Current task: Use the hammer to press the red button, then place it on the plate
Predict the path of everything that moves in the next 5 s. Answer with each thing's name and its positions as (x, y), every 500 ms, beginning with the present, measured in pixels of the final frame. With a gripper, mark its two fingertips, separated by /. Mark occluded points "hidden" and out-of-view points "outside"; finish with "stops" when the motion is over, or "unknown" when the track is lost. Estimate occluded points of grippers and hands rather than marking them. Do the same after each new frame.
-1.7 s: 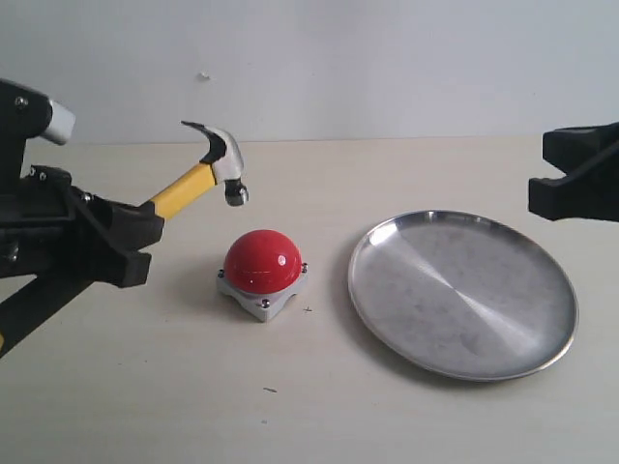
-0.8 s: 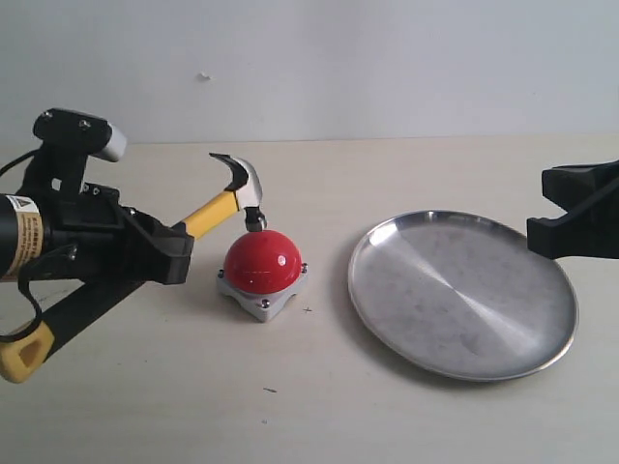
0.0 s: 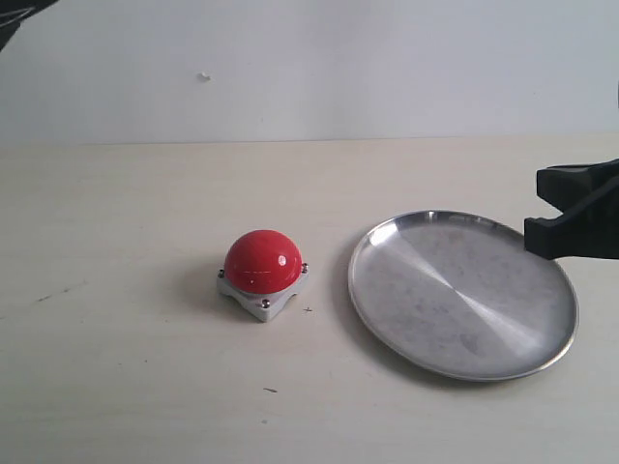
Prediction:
yellow and black claw hammer: hidden hidden hidden (131, 150) (284, 195) (412, 234) (444, 246) (442, 259) (443, 259) (443, 275) (435, 292)
red dome button with grey base: (263, 274) (276, 275) (289, 276) (297, 276) stops
robot's left gripper: outside (172, 259)/(189, 270) (145, 190)/(165, 201) (122, 85)/(144, 94) (329, 140)/(349, 142) (431, 208)/(452, 211) (464, 220)/(485, 223) (462, 236)/(482, 239) (463, 235)/(483, 237) (456, 236)/(492, 242) (454, 183)/(495, 193)
robot's right gripper: (537, 182)/(537, 182) (525, 182)/(526, 182) (526, 182)/(526, 182) (530, 182)/(531, 182) outside outside outside outside stops

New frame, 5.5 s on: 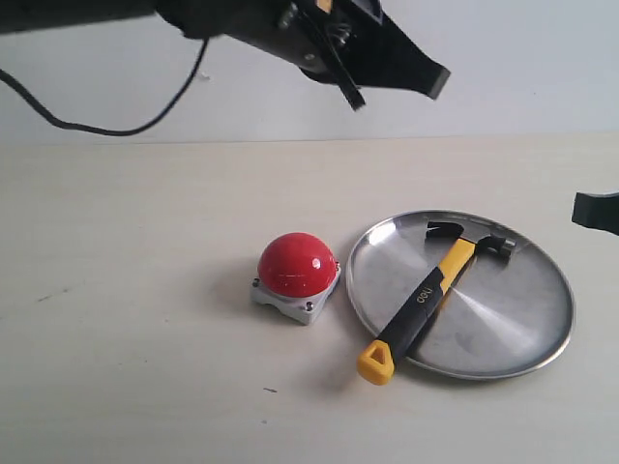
robot's left gripper: (386, 58)/(387, 59) (292, 59)/(293, 60) (8, 106)/(9, 106) outside stops
robot's right gripper: outside (609, 195)/(610, 195) (609, 195)/(609, 195) (608, 195)/(608, 195) (607, 195)/(607, 195) (607, 195)/(607, 195) (609, 192)/(610, 192) outside outside outside outside

